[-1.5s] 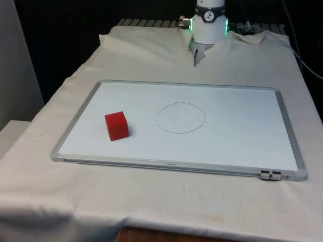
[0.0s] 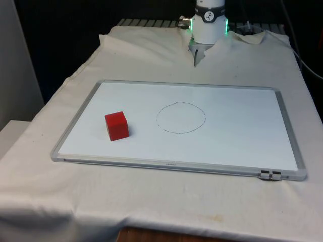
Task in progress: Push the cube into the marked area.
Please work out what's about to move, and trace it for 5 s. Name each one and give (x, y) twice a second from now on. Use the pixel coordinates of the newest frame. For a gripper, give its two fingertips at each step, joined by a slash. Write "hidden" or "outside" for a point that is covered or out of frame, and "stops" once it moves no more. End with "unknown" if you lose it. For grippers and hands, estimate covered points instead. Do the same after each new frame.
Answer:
red cube: (117, 126) (117, 126) (117, 126) (117, 126) (117, 126) (117, 126) (117, 126) (121, 125) (129, 124) (139, 123) (152, 120)
black gripper: outside (166, 31)/(170, 31) (149, 54)/(153, 54) (127, 76)/(131, 76) (112, 91)/(115, 92) (99, 106)/(102, 106) (91, 118)/(94, 119) (96, 122)/(99, 123) (109, 121)/(112, 122) (122, 119)/(125, 120) (136, 117)/(139, 118)

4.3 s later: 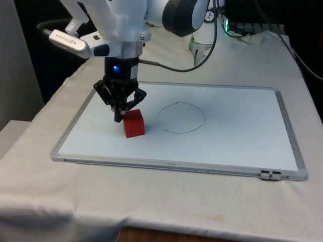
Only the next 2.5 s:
red cube: (133, 124) (147, 121) (159, 119) (177, 119) (178, 117) (180, 114)
black gripper: (117, 120)/(120, 121) (131, 117)/(134, 118) (144, 116)/(147, 117) (166, 123)/(170, 124) (169, 116)/(172, 116) (171, 109)/(175, 109)

